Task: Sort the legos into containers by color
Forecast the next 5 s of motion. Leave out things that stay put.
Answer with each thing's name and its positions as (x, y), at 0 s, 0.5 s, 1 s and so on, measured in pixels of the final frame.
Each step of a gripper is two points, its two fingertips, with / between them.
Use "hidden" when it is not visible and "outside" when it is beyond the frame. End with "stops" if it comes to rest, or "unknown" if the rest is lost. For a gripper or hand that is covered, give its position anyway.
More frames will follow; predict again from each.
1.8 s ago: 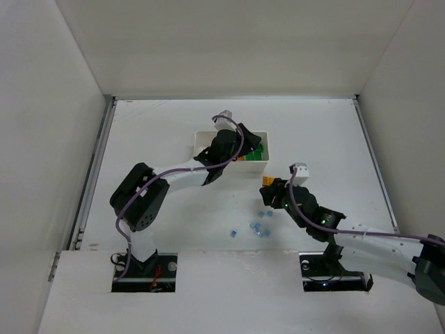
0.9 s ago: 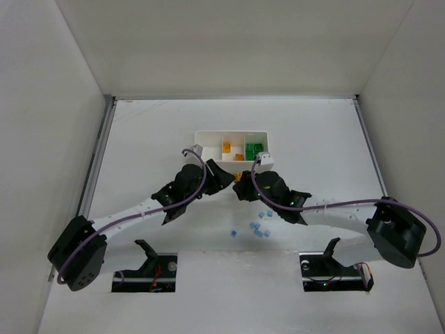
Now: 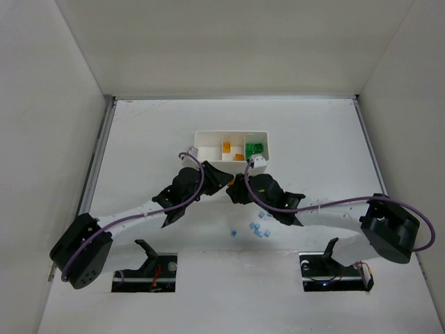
long orange lego plate: (231, 182) (228, 182) (232, 177) (231, 177) (230, 175) (219, 158) (211, 159) (212, 162) (229, 146) (235, 145) (237, 146)
orange lego brick: hidden hidden (232, 182) (232, 183) (230, 181) (232, 184) (239, 149) hidden (238, 156) stops
robot's left gripper: (228, 178)/(232, 176) (226, 179)/(229, 176) (224, 176)/(227, 173) (223, 176)/(226, 173) (221, 172)/(223, 169) (211, 155)/(212, 152) (201, 155)/(203, 152) (201, 162)/(204, 160) (221, 143)/(225, 141) (223, 137)/(236, 135) (232, 173)/(238, 175)
robot's right gripper: (226, 190)/(236, 188) (222, 188)/(238, 185) (225, 189)/(236, 185) (227, 188)/(235, 186) (225, 187)/(233, 185) (230, 192)/(238, 189) (238, 155)/(246, 155) (235, 148)/(250, 147) (261, 171)/(265, 171) (260, 173)/(272, 174) (270, 186)/(272, 187)

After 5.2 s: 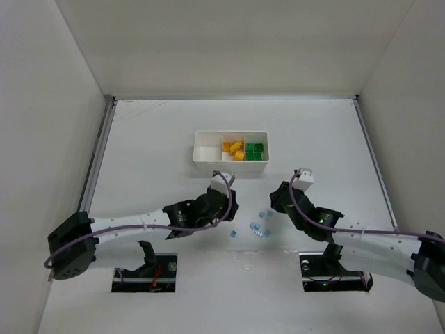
small blue lego: (234, 234) hidden hidden hidden hidden hidden hidden (205, 155) stops
small blue lego: (270, 214) (270, 214) hidden hidden hidden hidden hidden hidden (212, 159) stops
robot's left gripper: (230, 202)/(238, 205) (232, 228)/(240, 233) (231, 231)/(237, 234) (232, 226)/(236, 228) (215, 186)/(219, 187) (209, 153)/(213, 152) (200, 145)/(209, 143) (197, 187)/(205, 186) (237, 207)/(245, 210) (257, 211)/(265, 215) (259, 212)/(263, 214)
robot's right gripper: (271, 194)/(276, 195) (273, 204)/(283, 207) (271, 208)/(279, 210) (266, 210)/(275, 211) (266, 209)/(269, 210) (259, 201)/(262, 201) (235, 168)/(238, 168) (208, 142)/(215, 142) (248, 155)/(250, 156) (280, 195)/(288, 198) (276, 207)/(282, 209)

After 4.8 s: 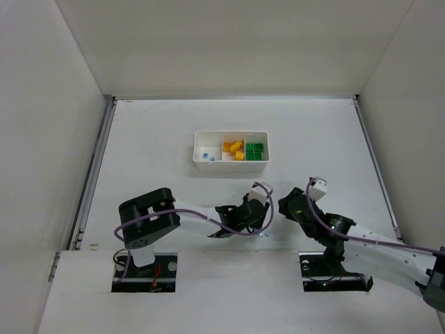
small blue lego: (267, 235) hidden hidden hidden hidden hidden hidden (213, 160) stops
robot's left gripper: (258, 212)/(265, 216) (250, 199)/(254, 200) (233, 184)/(237, 185) (225, 175)/(229, 175) (207, 154)/(212, 153) (200, 152)/(209, 150) (205, 196)/(213, 196) (240, 212)/(247, 215) (245, 221)/(252, 226) (251, 222)/(256, 226) (239, 209)/(243, 211)
robot's right gripper: (279, 201)/(287, 203) (267, 221)/(277, 222) (263, 231)/(271, 232) (265, 230)/(268, 230) (257, 213)/(260, 213) (238, 171)/(241, 171) (208, 144)/(218, 144) (250, 171)/(253, 171) (264, 205)/(269, 205) (264, 211)/(269, 212) (259, 222)/(268, 221)

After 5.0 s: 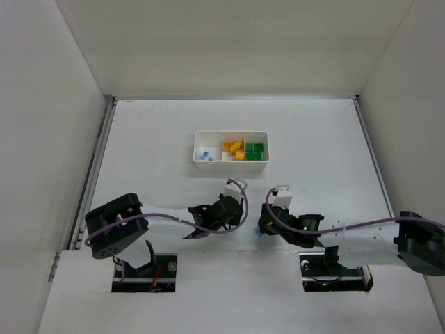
robot's left gripper: (239, 209)/(243, 211) (215, 178)/(219, 178) (206, 155)/(210, 154) (200, 150)/(210, 147) (186, 183)/(195, 181) (193, 203)/(202, 202) (198, 200)/(207, 200) (201, 197)/(210, 196) (201, 196)/(210, 195) stops
robot's right gripper: (259, 222)/(268, 221) (253, 223)/(263, 221) (252, 224)/(256, 223) (247, 207)/(251, 206) (212, 149)/(217, 148) (221, 160)/(229, 158) (256, 224)/(265, 220) (258, 239)/(266, 234) (252, 237)/(260, 232) (252, 236)/(259, 231) (251, 234)/(254, 233)

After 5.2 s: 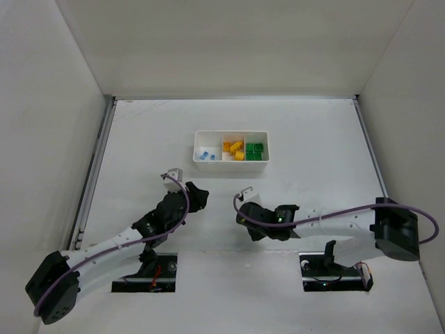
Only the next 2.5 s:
robot's left gripper: (198, 192)/(207, 191) (181, 186)/(191, 182) (175, 191)/(187, 185) (169, 195)/(190, 185) (155, 192)/(174, 179) (155, 195)/(175, 182)
robot's right gripper: (250, 232)/(253, 230) (223, 173)/(225, 172) (207, 145)/(218, 143) (245, 174)/(266, 171) (288, 171)/(309, 179) (299, 173)/(319, 185)

